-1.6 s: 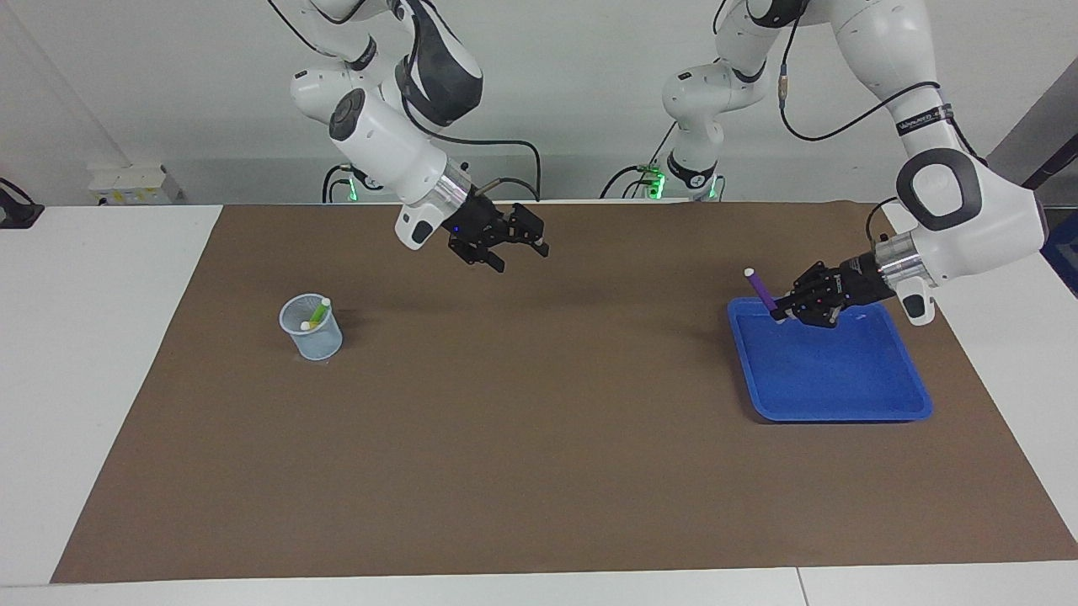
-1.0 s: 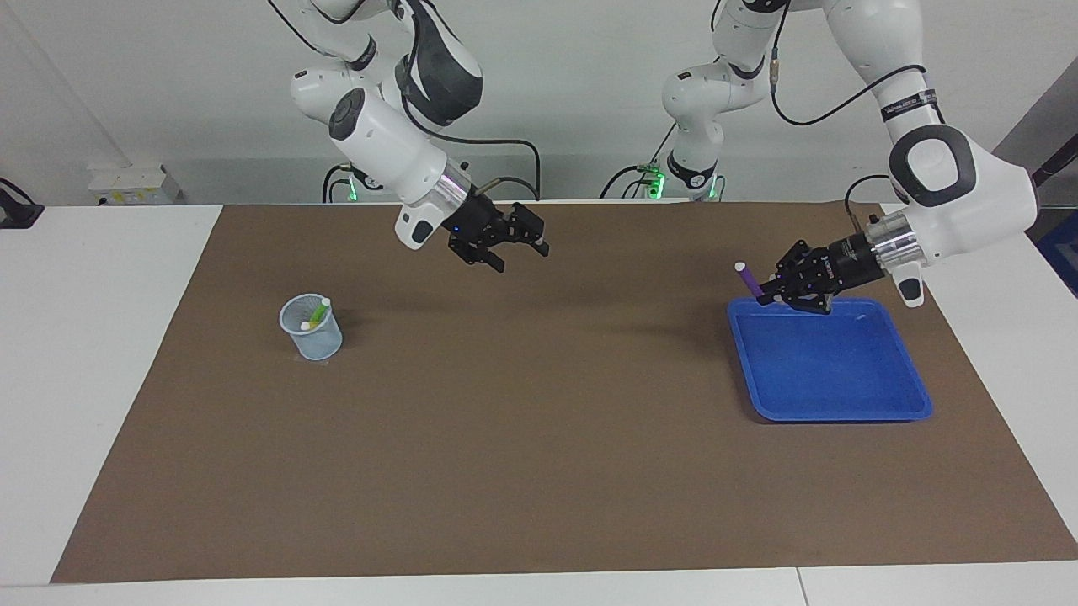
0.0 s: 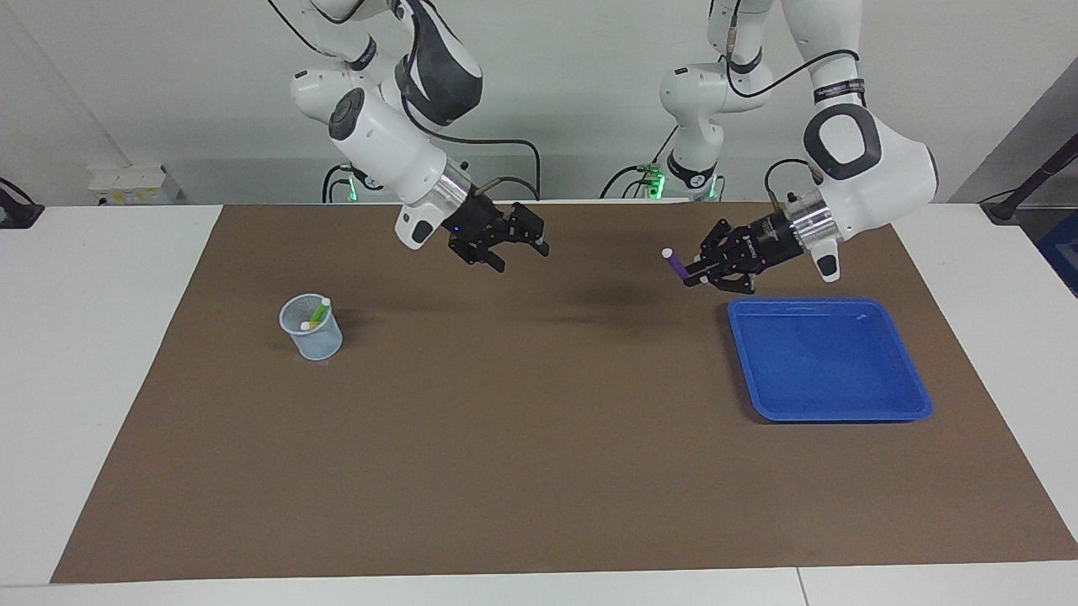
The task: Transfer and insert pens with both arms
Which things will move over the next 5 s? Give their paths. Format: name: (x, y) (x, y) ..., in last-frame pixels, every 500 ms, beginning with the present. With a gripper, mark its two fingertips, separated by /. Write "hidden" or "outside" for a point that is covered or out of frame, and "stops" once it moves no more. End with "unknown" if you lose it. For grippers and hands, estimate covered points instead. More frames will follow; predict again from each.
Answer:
purple pen: (684, 273) (669, 272) (652, 271) (634, 269) (629, 265) (621, 262) (595, 259) stops
robot's left gripper: (688, 284)/(686, 276) (675, 281)/(672, 273) (648, 282)/(646, 274) (637, 281)/(634, 273) (631, 278)/(629, 270) (623, 272)/(621, 265) (603, 275)/(601, 268) (612, 276)/(610, 269) stops
robot's right gripper: (505, 268)/(546, 253) (505, 268)/(546, 253) (525, 249)/(565, 232) (582, 221)/(625, 195) (592, 234)/(635, 210) (549, 239)/(593, 222) (506, 228)/(551, 214) stops

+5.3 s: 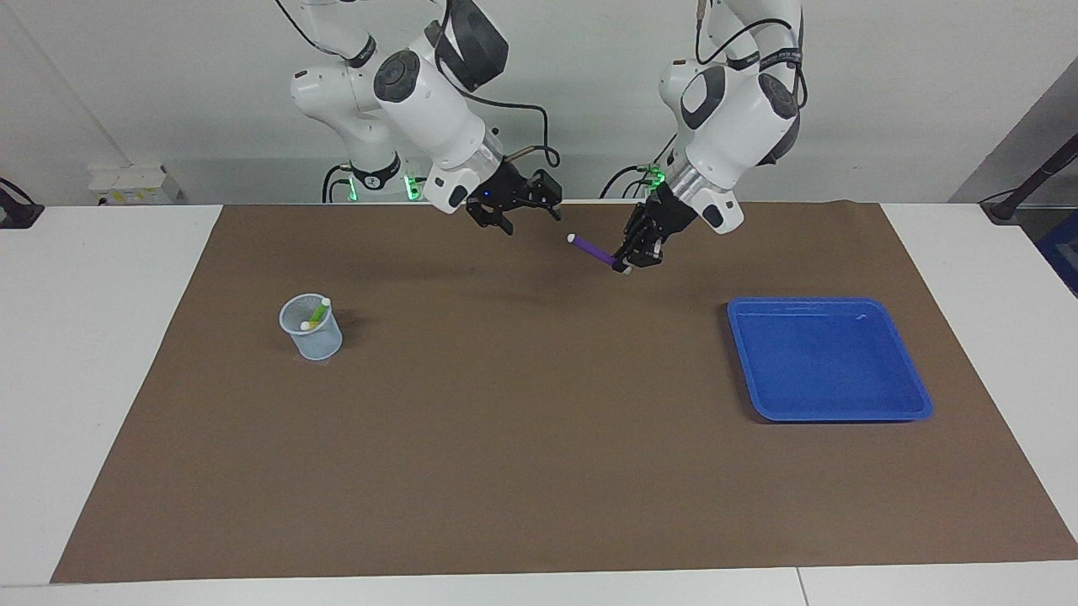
purple pen: (600, 256) (604, 256) (606, 256) (606, 256) (608, 257) (608, 256) (608, 256) (610, 254) (611, 251) (596, 248) (481, 253)
robot's left gripper: (617, 270)/(616, 263) (622, 271)/(620, 265) (623, 271)/(622, 265) (623, 271)/(622, 264) (626, 271)/(625, 265) (626, 271)/(625, 265) (626, 271)/(625, 264) (629, 271)/(627, 265) (632, 271)/(630, 263) (644, 281)/(635, 247) (669, 288)/(660, 254)
robot's right gripper: (513, 231)/(558, 217) (515, 232)/(559, 218) (530, 227)/(573, 210) (558, 255)/(599, 239) (582, 256)/(620, 241) (586, 254)/(616, 240) (588, 256)/(611, 245) (595, 254)/(604, 250) (597, 253)/(606, 248) (593, 248)/(602, 243) (475, 255)/(484, 251)

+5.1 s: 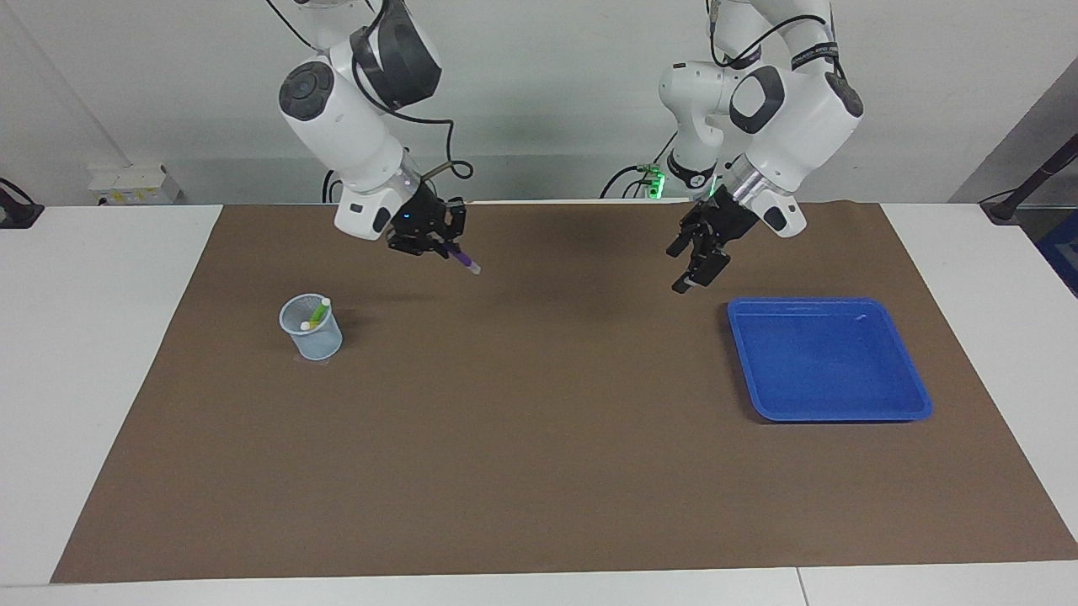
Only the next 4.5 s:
purple pen: (455, 254) (328, 276) (294, 300) (303, 307) (311, 323) stops
robot's left gripper: (678, 290)/(671, 257) (724, 289)/(738, 265) (763, 284)/(796, 272) (782, 278)/(824, 272) (788, 278)/(832, 273) (790, 273)/(835, 269) (809, 247)/(862, 242) (818, 229)/(876, 227) (817, 216)/(878, 216) (813, 216)/(874, 216)
robot's right gripper: (446, 256)/(455, 251) (315, 278)/(324, 272) (285, 298)/(295, 292) (291, 301)/(305, 292) (276, 276)/(328, 251) (274, 234)/(333, 216) (294, 247)/(353, 230) (288, 249)/(347, 234) (266, 256)/(327, 243) (251, 259)/(314, 248)

